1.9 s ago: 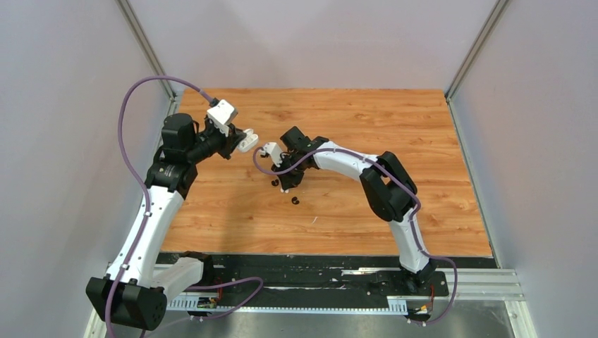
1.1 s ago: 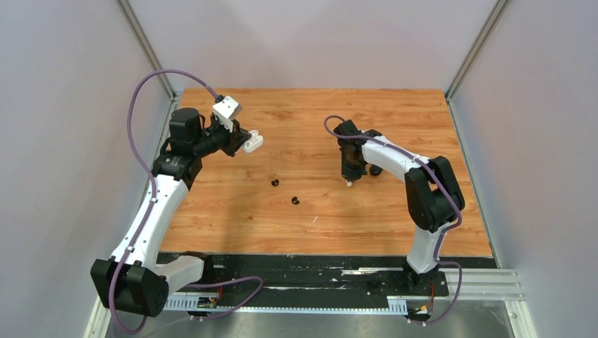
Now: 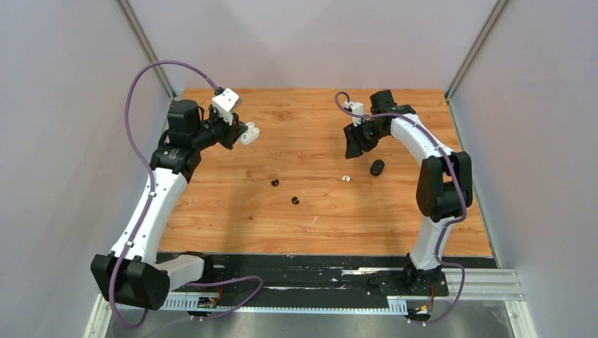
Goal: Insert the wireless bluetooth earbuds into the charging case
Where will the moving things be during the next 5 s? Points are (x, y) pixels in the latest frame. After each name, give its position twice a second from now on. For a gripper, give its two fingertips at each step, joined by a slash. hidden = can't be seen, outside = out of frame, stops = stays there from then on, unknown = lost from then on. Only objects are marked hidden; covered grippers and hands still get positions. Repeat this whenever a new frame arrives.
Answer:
white earbud: (346, 178) (346, 178) (344, 177) (343, 177) (343, 177) hidden hidden (342, 196) (340, 194) stops
robot's right gripper: (346, 157)/(354, 153) (349, 177)/(348, 170) (346, 179)/(344, 174) (350, 183)/(346, 177) (350, 182)/(347, 178) (343, 184)/(342, 182) (347, 205)/(348, 203) (340, 196)/(342, 195) (335, 192)/(338, 189) (322, 186)/(332, 180) (342, 196)/(342, 179)

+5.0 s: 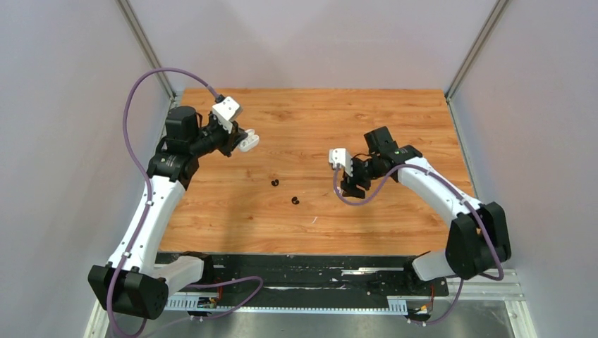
white earbud: (337, 190) (335, 193) (335, 196) (335, 196) (333, 193) (332, 191) (331, 188) (329, 186) (327, 184) stops
robot's right gripper: (342, 196)/(342, 179) (337, 196)/(333, 187) (338, 196)/(334, 188) (338, 194)/(335, 189) (339, 195)/(336, 190) (338, 194)/(334, 188) (335, 186)/(333, 183) stops

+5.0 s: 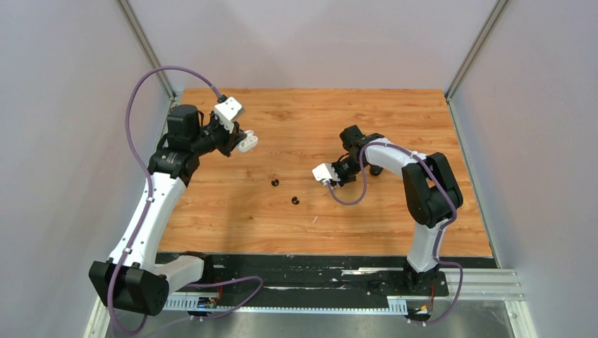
white charging case: (248, 142) (249, 142) (259, 144) (271, 145) (272, 147) (272, 147) (272, 147) (271, 151) (271, 151) (269, 158) (269, 159)
white earbud: (325, 182) (324, 175) (307, 158) (279, 140) (275, 142) (275, 142) (277, 142) hidden hidden hidden hidden
robot's left gripper: (244, 132)/(245, 134) (245, 133)/(246, 134) (261, 136)/(263, 137) (272, 135)/(273, 137) (273, 136)/(274, 138) (273, 136)/(273, 138) (273, 136)/(273, 138) (272, 140)/(273, 142) (272, 140)/(273, 142) (272, 147)/(273, 148) (272, 147)/(273, 149)
robot's right gripper: (332, 186)/(331, 185) (330, 182)/(330, 181) (306, 144)/(305, 143) (280, 142)/(279, 141) (277, 142)/(277, 141) (278, 141)/(277, 140) (279, 144)/(278, 143) (277, 148)/(277, 146) (277, 149)/(277, 148) (277, 154)/(277, 153) (278, 157)/(278, 156)

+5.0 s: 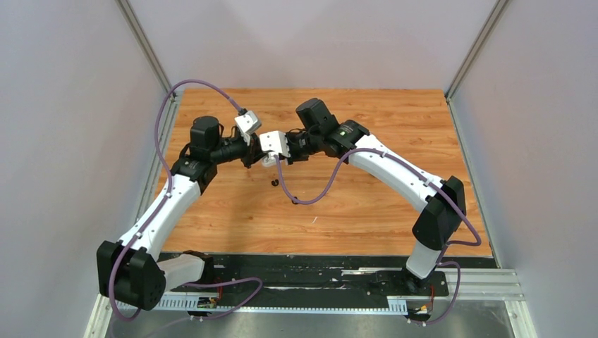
white charging case: (269, 159) (268, 157) (271, 153) (275, 143) (280, 134) (280, 133) (280, 133) (280, 133) (279, 132) (331, 139) (335, 156)
robot's left gripper: (272, 147)/(273, 149) (272, 146)/(273, 148) (272, 143)/(273, 145) (275, 134)/(276, 136) (280, 124)/(281, 126) (280, 122)/(281, 124) (274, 104)/(284, 123) (280, 128)/(287, 148) (273, 127)/(284, 150) (261, 127)/(277, 149) (257, 148)/(272, 168)
robot's right gripper: (278, 157)/(278, 156) (278, 157)/(277, 150) (285, 157)/(286, 144) (296, 153)/(296, 138) (285, 146)/(284, 138) (284, 140)/(284, 136) (286, 140)/(286, 136) (286, 139)/(285, 136) (284, 138)/(284, 135) (334, 145)/(337, 146) (335, 160)/(338, 162)

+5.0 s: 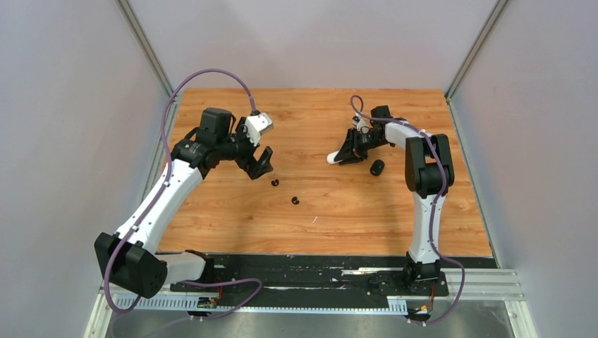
black charging case: (377, 167) (377, 167) (377, 167) (377, 167) (377, 167) (377, 167) (377, 167) (377, 167) (378, 167) (366, 158) (327, 130)
robot's left gripper: (258, 148)/(273, 168) (262, 140)/(278, 159) (268, 132)/(284, 149) (270, 136)/(285, 153) (270, 138)/(285, 156) (269, 139)/(283, 158) (269, 138)/(283, 157) (271, 139)/(284, 157) (272, 139)/(285, 157) (275, 136)/(288, 153) (285, 119)/(298, 133)
robot's right gripper: (335, 160)/(339, 162) (339, 158)/(349, 162) (375, 159)/(387, 161) (378, 166)/(383, 153) (377, 174)/(372, 160) (379, 177)/(371, 164) (382, 176)/(374, 165) (383, 176)/(377, 165) (386, 177)/(379, 164) (385, 175)/(381, 167) (332, 132)/(334, 121)

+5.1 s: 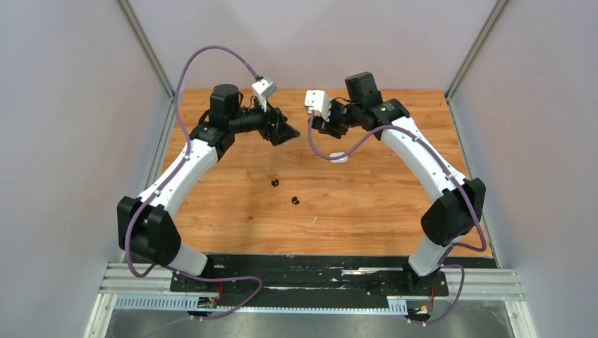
black charging case: (319, 124) (302, 125) (299, 124) hidden hidden hidden (297, 126) (300, 135) (300, 138) (300, 135) (299, 132)
robot's left gripper: (288, 120)/(300, 133) (292, 120)/(301, 129) (298, 123)/(303, 128) (295, 118)/(300, 123) (298, 121)/(301, 124) (299, 121)/(301, 124) (300, 124)/(301, 128) (295, 135)/(295, 141) (296, 142)/(296, 150) (298, 134)/(298, 142) (297, 132)/(298, 140)
robot's right gripper: (321, 130)/(323, 119) (307, 130)/(310, 118) (304, 129)/(306, 117) (302, 129)/(304, 117) (301, 127)/(303, 115) (302, 127)/(304, 115) (304, 134)/(310, 107) (315, 131)/(317, 112) (309, 141)/(307, 127) (306, 139)/(305, 129) (305, 135)/(304, 129)

